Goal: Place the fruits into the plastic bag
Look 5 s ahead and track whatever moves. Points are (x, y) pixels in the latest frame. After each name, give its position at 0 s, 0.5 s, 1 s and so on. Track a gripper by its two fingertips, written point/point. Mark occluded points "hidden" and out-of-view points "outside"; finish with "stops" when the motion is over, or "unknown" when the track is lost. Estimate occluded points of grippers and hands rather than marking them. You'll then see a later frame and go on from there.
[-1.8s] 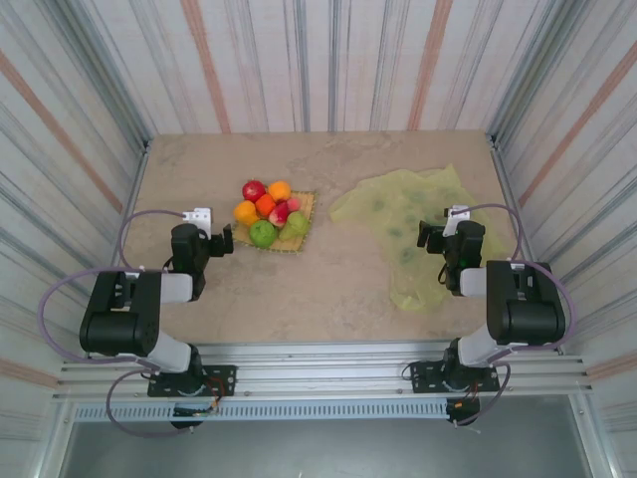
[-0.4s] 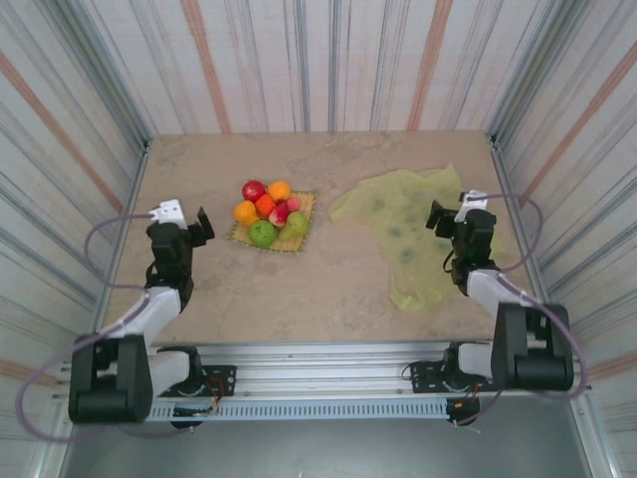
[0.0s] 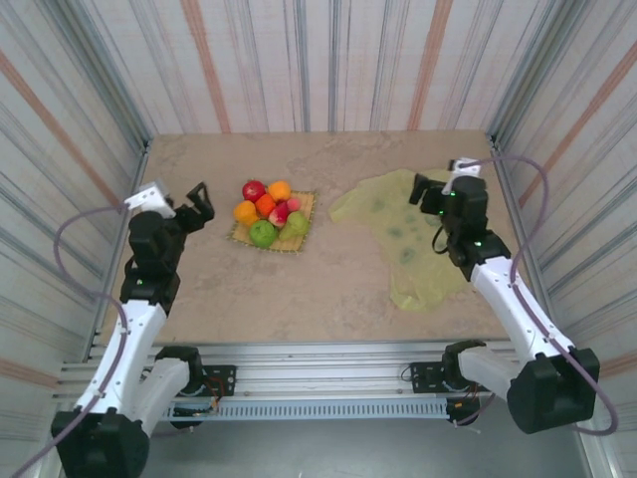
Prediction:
yellow-green plastic bag: (422, 229) (422, 229) (422, 229) (422, 229) (422, 229) (422, 229) (420, 229) (415, 229) (410, 229) (404, 228) (399, 229)
robot's left gripper: (173, 200)/(203, 186) (278, 195)/(310, 201) (285, 202)/(316, 208) (284, 204)/(315, 211) (284, 206)/(315, 213) (288, 211)/(319, 218) (289, 212)/(319, 219) (293, 217)/(323, 224) (337, 243)/(363, 255) (353, 249)/(381, 258) (311, 212)/(341, 228)
robot's right gripper: (418, 177)/(455, 184) (381, 234)/(410, 230) (377, 248)/(395, 243) (383, 242)/(392, 239) (381, 243)/(399, 238) (382, 252)/(402, 247) (387, 251)/(397, 249) (390, 248)/(392, 248) (399, 221)/(399, 221) (404, 215)/(404, 215) (399, 210)/(399, 210)

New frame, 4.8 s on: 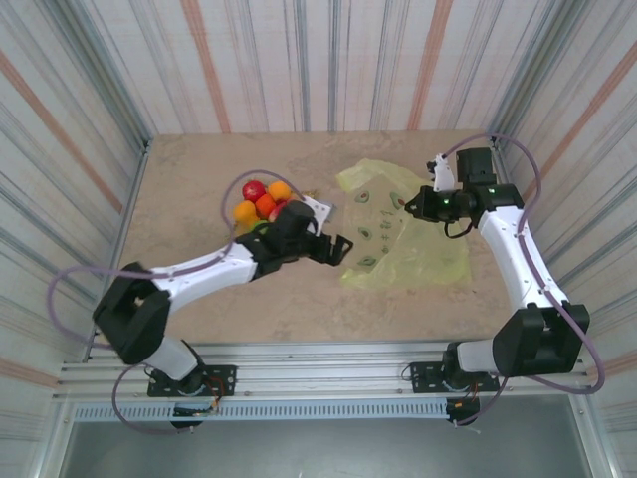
yellow-green plastic bag: (400, 228) (397, 231) (393, 233) (390, 236) (386, 250) (374, 251) (378, 238) (383, 243) stops
robot's left gripper: (323, 234)/(351, 245) (312, 193)/(340, 217) (333, 187)/(344, 201) (357, 207)/(358, 207) (360, 209)/(360, 209) (348, 203)/(348, 203) (318, 185)/(342, 190) (250, 203)/(279, 203) (251, 235)/(282, 234) (251, 230)/(283, 231) (253, 229)/(284, 231)
robot's right gripper: (406, 209)/(406, 209) (395, 215)/(395, 215) (394, 221)/(394, 221) (390, 224)/(400, 221) (383, 229)/(404, 220) (386, 223)/(386, 223) (398, 209)/(398, 209) (394, 215)/(394, 215) stops

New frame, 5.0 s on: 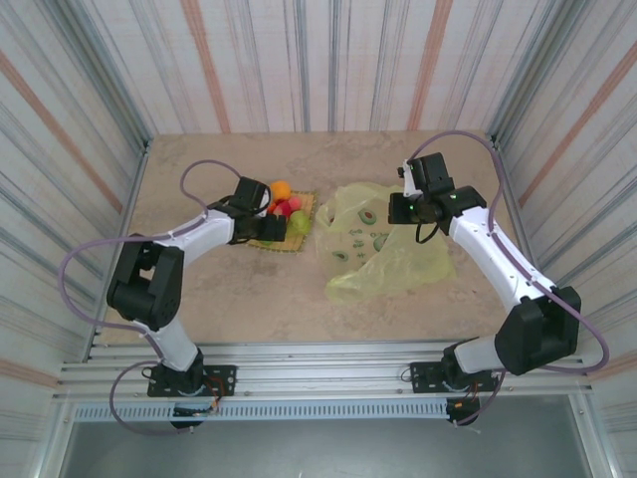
green apple: (265, 233) (294, 239) (322, 245) (351, 251) hidden hidden hidden hidden hidden hidden hidden
robot's left gripper: (253, 229)/(284, 231) (259, 229)/(280, 231) (267, 238)/(289, 242) (341, 248)/(359, 257) (377, 245)/(397, 254) (366, 241)/(392, 253) (334, 241)/(354, 255) (247, 214)/(275, 214) (230, 212)/(260, 204) (231, 213)/(260, 206) (233, 216)/(257, 210)

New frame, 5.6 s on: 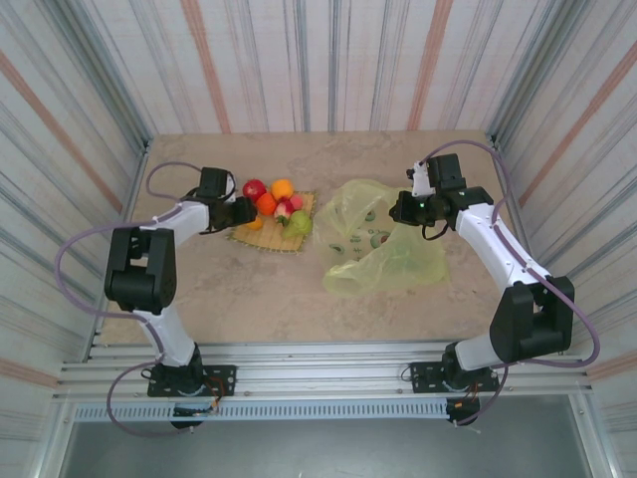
yellow-orange pear: (249, 216) (263, 222) (328, 244) (357, 242) (362, 239) (367, 235) stops
robot's left gripper: (237, 217)/(255, 212) (248, 216)/(267, 214) (323, 237)/(339, 249) (355, 240)/(368, 255) (356, 250)/(367, 267) (358, 222)/(376, 237) (355, 222)/(379, 240) (346, 227)/(370, 248) (314, 231)/(332, 251) (232, 206)/(258, 200) (231, 201)/(258, 191)

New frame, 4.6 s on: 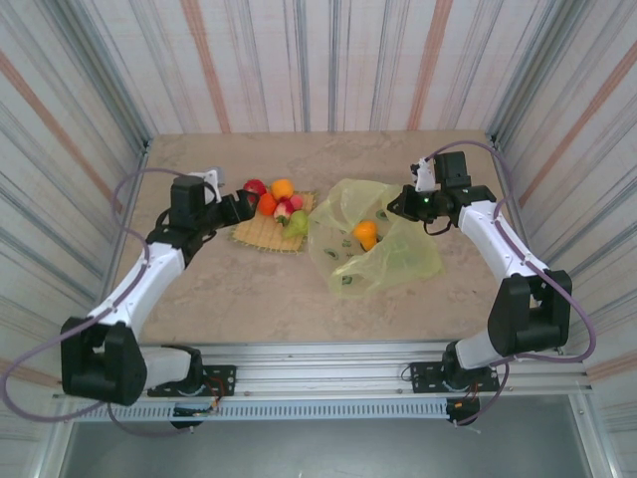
red apple: (254, 191) (254, 191) (254, 191) (254, 191) (254, 191) (253, 192) (252, 193) (279, 222) (329, 251) (359, 256) hidden
robot's left gripper: (232, 205)/(258, 197) (231, 200)/(258, 190) (237, 192)/(264, 183) (241, 191)/(265, 184) (243, 189)/(264, 183) (245, 192)/(263, 187) (235, 184)/(253, 180) (268, 213)/(288, 215) (333, 245)/(349, 256) (366, 254)/(381, 267) (366, 258)/(385, 275)

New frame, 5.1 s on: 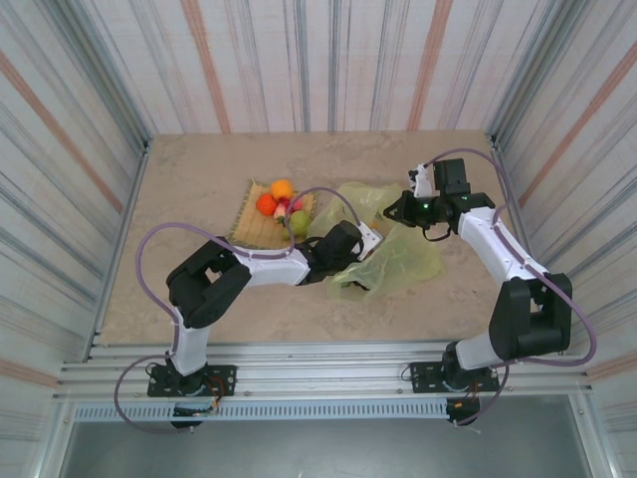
red apple: hidden hidden hidden (354, 271) (357, 270) (360, 269) (366, 272) stops
robot's left gripper: (366, 257)/(386, 275) (357, 250)/(377, 269) (314, 243)/(333, 259) (303, 234)/(321, 250) (304, 245)/(326, 256) (300, 257)/(320, 266) (306, 266)/(317, 268) (349, 266)/(350, 266) (336, 257)/(342, 259) (278, 227)/(298, 230) (252, 207)/(278, 201)
robot's right gripper: (385, 213)/(385, 213) (388, 212)/(388, 212) (388, 212)/(388, 212) (392, 213)/(392, 213) (405, 209)/(405, 209) (406, 208)/(406, 208) (405, 209)/(405, 209) (417, 203)/(418, 203) (409, 205)/(409, 205) (405, 204)/(405, 204) (399, 203)/(399, 203)

